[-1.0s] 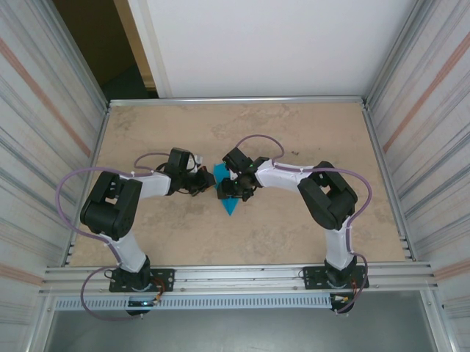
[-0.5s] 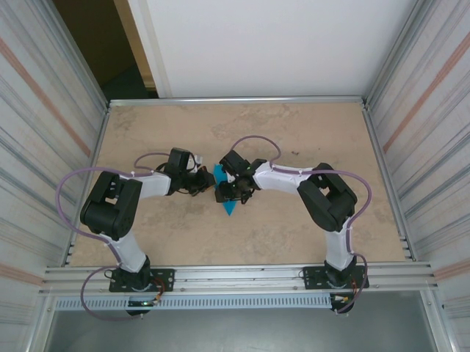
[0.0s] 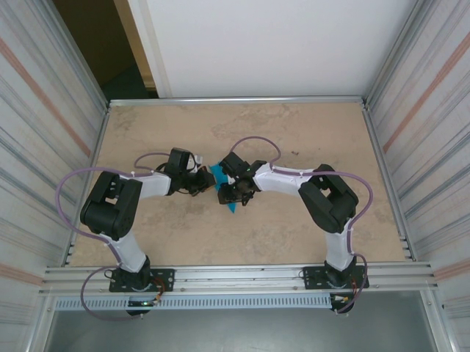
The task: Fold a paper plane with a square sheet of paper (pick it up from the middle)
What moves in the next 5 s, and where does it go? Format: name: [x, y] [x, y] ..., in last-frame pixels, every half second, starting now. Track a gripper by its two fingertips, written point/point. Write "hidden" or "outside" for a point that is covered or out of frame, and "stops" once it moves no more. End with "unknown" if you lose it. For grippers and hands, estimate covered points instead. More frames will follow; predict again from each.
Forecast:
blue paper plane: [225, 184] [225, 183] [226, 186] [229, 184] [231, 183] [238, 174] [247, 159] [250, 152] stops
robot's left gripper: [217, 183]/[217, 183] [217, 184]/[217, 183] [217, 184]/[217, 183] [217, 183]/[217, 183] [215, 184]/[218, 182] [190, 177]/[203, 168] [180, 180]/[198, 170] [180, 182]/[199, 172] stops
robot's right gripper: [223, 200]/[232, 198] [224, 199]/[234, 197] [224, 197]/[234, 196] [227, 199]/[235, 198] [228, 196]/[233, 196] [249, 177]/[250, 177] [253, 162]/[256, 162] stops

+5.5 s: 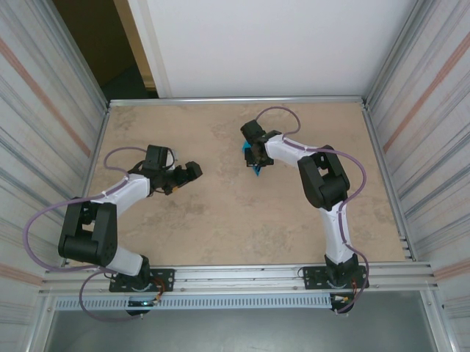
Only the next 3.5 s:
robot's left gripper: [181, 184]/[200, 174] [182, 184]/[200, 174] [182, 185]/[200, 174] [182, 183]/[200, 173] [163, 164]/[186, 156] [131, 173]/[157, 166] [137, 168]/[162, 167] [142, 167]/[166, 167]
robot's right gripper: [255, 162]/[257, 162] [255, 162]/[257, 162] [253, 163]/[259, 163] [254, 157]/[261, 158] [285, 135]/[307, 139] [338, 162]/[363, 174] [334, 166]/[358, 177] [322, 160]/[346, 166]

